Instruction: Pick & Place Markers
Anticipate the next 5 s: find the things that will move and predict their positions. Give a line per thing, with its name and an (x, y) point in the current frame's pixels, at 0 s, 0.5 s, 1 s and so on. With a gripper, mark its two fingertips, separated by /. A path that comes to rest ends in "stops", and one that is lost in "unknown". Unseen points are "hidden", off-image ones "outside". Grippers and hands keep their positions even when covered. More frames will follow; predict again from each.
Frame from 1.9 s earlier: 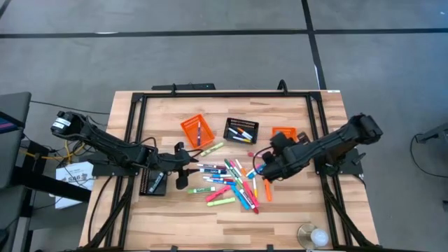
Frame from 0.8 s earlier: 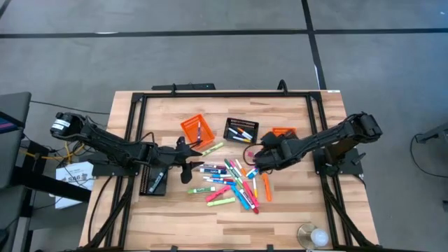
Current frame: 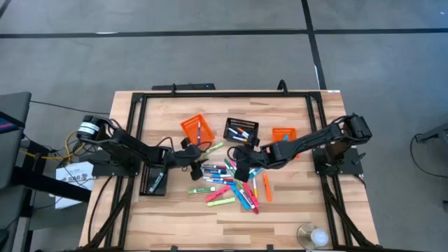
light green highlighter: (212, 149) (212, 149) (211, 150) (210, 158) (209, 164) (209, 164) (209, 164) (224, 155) (246, 141) hidden hidden
robot's left gripper: (206, 152)/(208, 159) (205, 149)/(208, 155) (206, 151)/(208, 155) (210, 157)/(210, 160) (210, 164)/(210, 167) stops
robot's right gripper: (234, 160)/(236, 153) (235, 160)/(237, 153) (234, 159)/(237, 152) (226, 163)/(227, 156) (217, 171)/(217, 163) (215, 167)/(215, 162) (215, 167)/(215, 164) (222, 162)/(222, 159) (279, 141)/(282, 139) (288, 141)/(291, 140) (283, 145)/(286, 144)

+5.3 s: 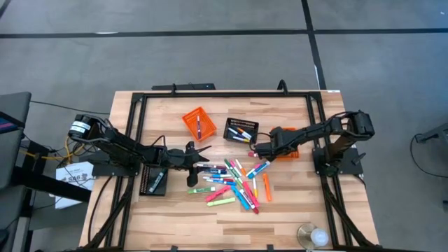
orange highlighter: (267, 188) (267, 188) (267, 188) (267, 188) hidden hidden hidden hidden (289, 144) stops
robot's right gripper: (283, 145)/(286, 144) (281, 145)/(288, 141) (264, 158)/(271, 154) (267, 187)/(274, 184) (261, 185)/(267, 181) (259, 180)/(261, 178) (284, 147)/(287, 146) (282, 141)/(287, 140) (266, 148)/(270, 146) (253, 173)/(256, 168) (252, 172)/(257, 165)

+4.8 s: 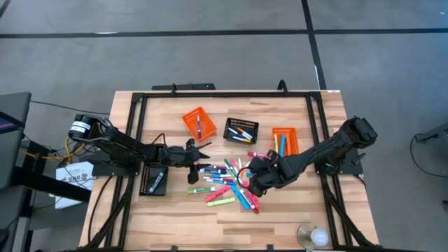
light blue dry-erase marker: (258, 170) (258, 170) (258, 170) (256, 168) (245, 164) (222, 163) (221, 158) (221, 157) (221, 156) (201, 163) (168, 175)
robot's left gripper: (210, 158)/(211, 165) (210, 158)/(211, 165) (210, 158)/(211, 165) (210, 158)/(211, 165) (211, 158)/(211, 164) (215, 159)/(215, 165) (217, 156)/(217, 163) (219, 155)/(219, 159) (219, 153)/(219, 156) (208, 156)/(208, 158) (167, 165)/(168, 167)
robot's right gripper: (253, 175)/(257, 168) (252, 170)/(256, 163) (258, 171)/(262, 164) (260, 169)/(262, 163) (251, 171)/(252, 169) (221, 165)/(222, 161) (222, 163)/(223, 159) (220, 160)/(221, 156) (220, 159)/(220, 153) (220, 154)/(221, 143) (220, 151)/(222, 141)

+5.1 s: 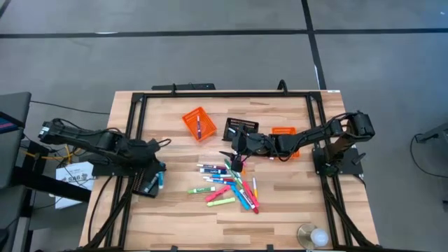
light blue dry-erase marker: (161, 177) (158, 183) (165, 181) (173, 181) stops
black plastic basket: (148, 178) (151, 178) (158, 178) (166, 176) stops
black dry-erase marker: (152, 183) (152, 182) (157, 180) (167, 179) stops
robot's left gripper: (165, 168)/(165, 170) (156, 173)/(157, 175) (177, 168)/(178, 172) (182, 160)/(184, 165) (176, 172)/(177, 178) (189, 164)/(189, 170) (196, 162)/(197, 168) (205, 166)/(205, 172) stops
robot's right gripper: (220, 152)/(222, 141) (220, 153)/(222, 142) (220, 153)/(221, 142) (219, 157)/(221, 146) (217, 168)/(216, 158) (214, 171)/(214, 161) (216, 173)/(216, 163) (221, 173)/(221, 166) (223, 170)/(223, 167) (220, 170)/(220, 167) (216, 170)/(216, 167)

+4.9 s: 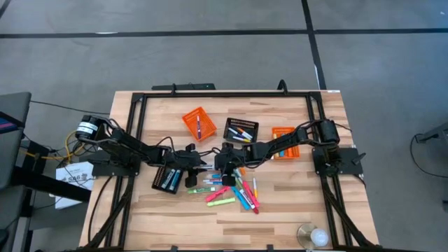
dark blue dry-erase marker: (212, 167) (199, 167) (185, 167) (171, 167) (171, 169) (167, 173) stops
purple-capped white marker: (211, 166) (211, 166) (210, 166) (210, 167) (210, 167) (210, 167) (210, 167) (206, 153) (199, 124) stops
robot's left gripper: (207, 165)/(207, 170) (207, 166)/(207, 169) (181, 164)/(181, 167) (167, 171)/(168, 173) (171, 171)/(173, 175) (183, 165)/(184, 169) (192, 155)/(193, 159) (194, 144)/(196, 149) (195, 144)/(196, 149) (195, 146)/(196, 151) (194, 167)/(193, 171)
robot's right gripper: (216, 170)/(216, 167) (216, 168)/(216, 162) (217, 172)/(218, 162) (218, 171)/(219, 164) (219, 172)/(219, 165) (218, 172)/(219, 165) (216, 173)/(216, 166) (209, 165)/(210, 164) (199, 123)/(200, 122) (202, 126)/(204, 123) (211, 143)/(213, 138)

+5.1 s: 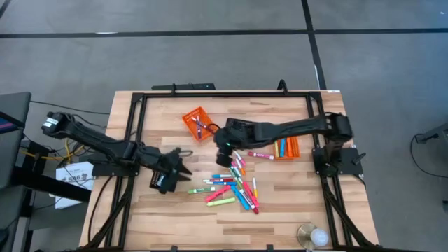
green dry-erase marker: (202, 190) (202, 190) (202, 190) (202, 189) (179, 171) (166, 165) (167, 172) (167, 178) stops
robot's left gripper: (193, 175)/(191, 179) (202, 189)/(202, 194) (199, 189)/(199, 193) (200, 187)/(200, 190) (171, 165)/(172, 168) (168, 173)/(170, 176) (175, 168)/(177, 171) (191, 170)/(191, 175) (206, 175)/(206, 183) (207, 175)/(207, 180) (207, 174)/(207, 175)
robot's right gripper: (217, 146)/(219, 141) (235, 152)/(236, 146) (239, 167)/(240, 162) (234, 160)/(235, 155) (234, 163)/(235, 158) (234, 165)/(235, 160) (234, 165)/(234, 160) (230, 171)/(231, 166) stops

